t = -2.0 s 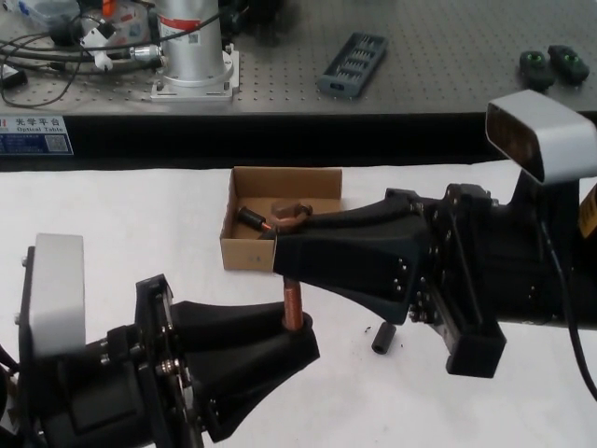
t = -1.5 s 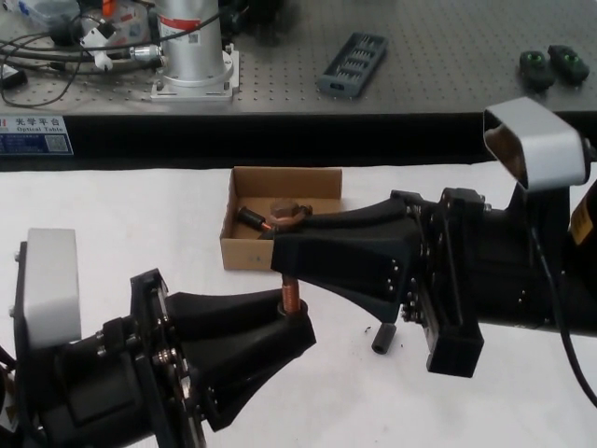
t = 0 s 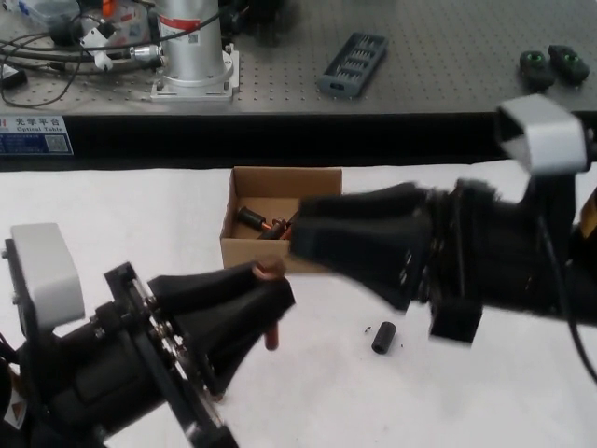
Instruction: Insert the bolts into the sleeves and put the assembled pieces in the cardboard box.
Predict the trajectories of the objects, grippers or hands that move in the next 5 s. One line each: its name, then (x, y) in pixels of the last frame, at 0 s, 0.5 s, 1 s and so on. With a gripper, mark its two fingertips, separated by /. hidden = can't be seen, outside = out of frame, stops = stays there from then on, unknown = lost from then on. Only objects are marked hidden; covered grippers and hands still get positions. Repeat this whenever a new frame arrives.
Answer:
copper-colored bolt: (270, 303) (278, 220) (294, 170) (322, 167) (317, 206) (312, 221) (310, 225) (311, 232) (318, 236) (318, 236) (312, 234)
black sleeve: (271, 291) (283, 205) (300, 155) (325, 157) (321, 197) (317, 212) (314, 215) (314, 224) (321, 229) (320, 229) (313, 228)
robot's left gripper: (224, 215)/(241, 233) (256, 132)/(267, 155) (297, 30)/(297, 53) (352, 68)/(350, 84) (359, 123)/(357, 137) (339, 147)/(337, 160) (338, 147)/(336, 160) (335, 155)/(333, 170) (338, 132)/(336, 152) outside/(250, 2) outside
robot's right gripper: (300, 231)/(306, 213) (437, 158)/(438, 158) (540, 274)/(543, 272) outside outside outside outside outside outside (580, 298)/(582, 295) (493, 212)/(494, 210)

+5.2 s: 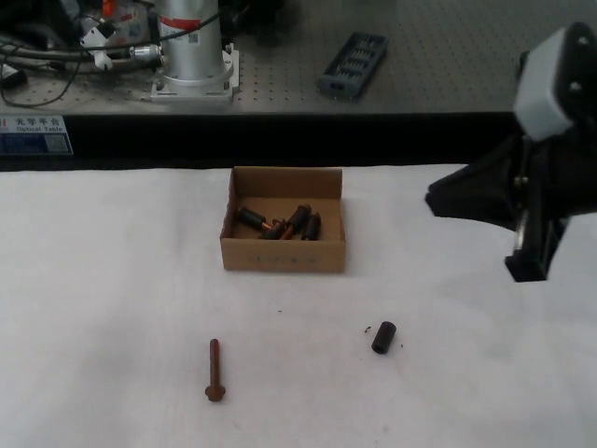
copper-colored bolt: (215, 371) (215, 371) (215, 371) (215, 371) (215, 371) (212, 372) (194, 374) hidden hidden hidden hidden
robot's left gripper: outside (24, 80)/(29, 105) outside outside outside outside outside outside outside stops
robot's right gripper: (449, 203)/(450, 199) (355, 236)/(355, 232) (263, 272)/(263, 269) (234, 348)/(234, 337) (246, 370)/(239, 343) (225, 378)/(217, 350) (204, 405)/(195, 376) (195, 412)/(185, 384) (169, 382)/(169, 381) (170, 401)/(165, 365) (200, 368)/(196, 338)

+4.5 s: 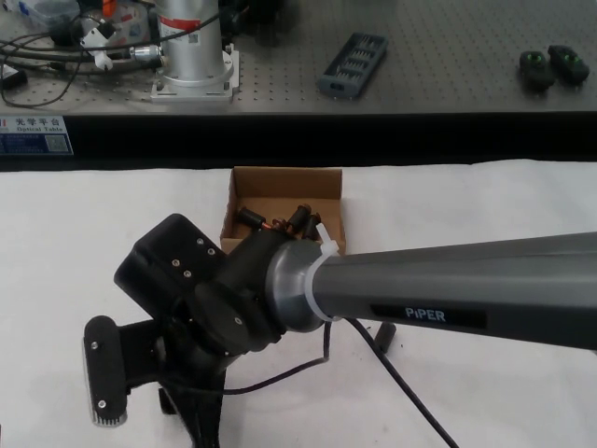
copper-colored bolt: hidden hidden (179, 368) (182, 375) (180, 380) (176, 354) (163, 290) (309, 110) (516, 147) (595, 149) hidden
robot's left gripper: outside outside outside outside outside outside outside (48, 167)/(48, 196) (324, 211)/(314, 233) (429, 226)/(419, 245) (443, 237)/(425, 267)
robot's right gripper: (170, 401)/(165, 365) (200, 368)/(196, 338) (191, 383)/(187, 353) (168, 378)/(167, 356) (172, 390)/(172, 370) (171, 382)/(172, 377) (148, 308)/(151, 304) (315, 95)/(319, 93) (481, 132)/(486, 129) outside outside

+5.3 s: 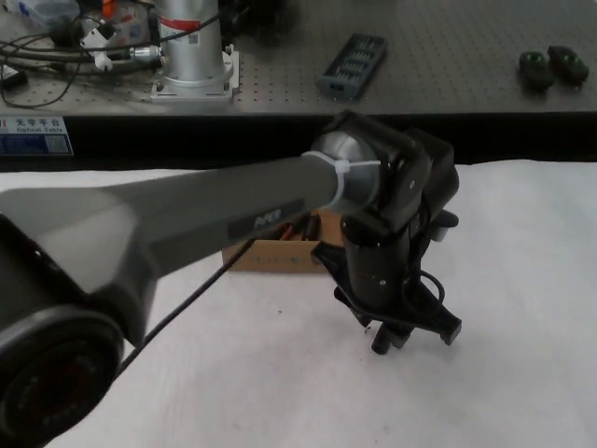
copper-colored bolt: hidden hidden hidden hidden (570, 92) (372, 155) (331, 161) (329, 153) (348, 137) (365, 139) (362, 139)
black sleeve: (383, 338) (382, 338) (392, 284) (368, 143) (346, 223) (346, 257) (347, 248) (348, 227) (344, 216) (342, 215) (329, 209)
robot's left gripper: (444, 253)/(427, 279) (433, 275)/(422, 291) (442, 240)/(433, 254) (411, 31)/(405, 53) (354, 114)/(357, 141) (339, 167)/(345, 194) (337, 157)/(345, 184) (333, 143)/(342, 171) (313, 107)/(326, 135) (312, 111)/(325, 139) (313, 115)/(324, 142)
robot's right gripper: outside outside outside outside (532, 64)/(533, 65) (326, 140)/(327, 138) (319, 145)/(320, 141) (319, 138)/(321, 135) (316, 174)/(324, 149) (316, 178)/(326, 150) (314, 188)/(321, 164)

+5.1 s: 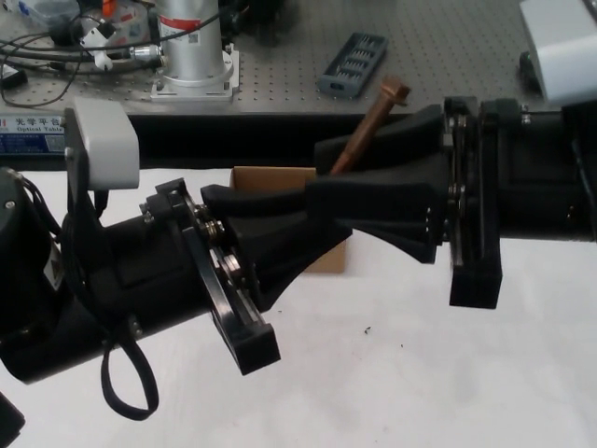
copper-colored bolt: (361, 139) (361, 164) (361, 188) (366, 217) (368, 213) (320, 201) (304, 187) (313, 172) (321, 157) (322, 166) (317, 190)
black sleeve: (326, 207) (332, 227) (338, 246) (356, 259) (365, 240) (319, 199) (305, 174) (314, 161) (324, 147) (324, 157) (319, 182)
robot's left gripper: (304, 100)/(316, 128) (304, 100)/(316, 128) (328, 155)/(336, 182) (355, 173)/(362, 201) (346, 139)/(356, 167) (316, 90)/(330, 119) (288, 26)/(293, 54) (370, 16)/(369, 38) (368, 51)/(365, 68) (332, 123)/(330, 136) (335, 144)/(332, 157)
robot's right gripper: (314, 190)/(323, 161) (316, 186)/(328, 157) (316, 186)/(328, 156) (317, 180)/(322, 164) (319, 154)/(325, 135) (374, 106)/(390, 80) (547, 173)/(549, 170) outside outside outside outside

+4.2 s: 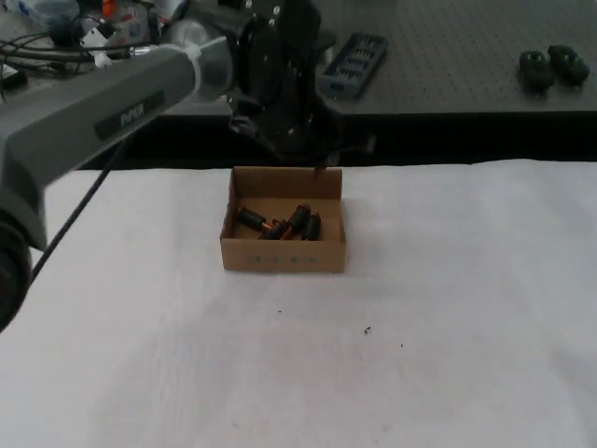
copper-colored bolt: (310, 233) (315, 235) (320, 236) (325, 237) (319, 236) stops
black sleeve: (312, 227) (317, 228) (322, 229) (327, 231) (322, 230) stops
copper-colored bolt: (325, 151) (320, 175) (315, 200) (310, 224) stops
black sleeve: (327, 142) (322, 167) (317, 192) (312, 217) stops
robot's left gripper: (349, 79)/(346, 94) (332, 141)/(329, 154) (340, 144)/(337, 159) (339, 136)/(335, 159) (271, 5)/(270, 27) outside (159, 58)/(163, 81) (33, 179)/(47, 201) (54, 348)/(62, 366) outside outside

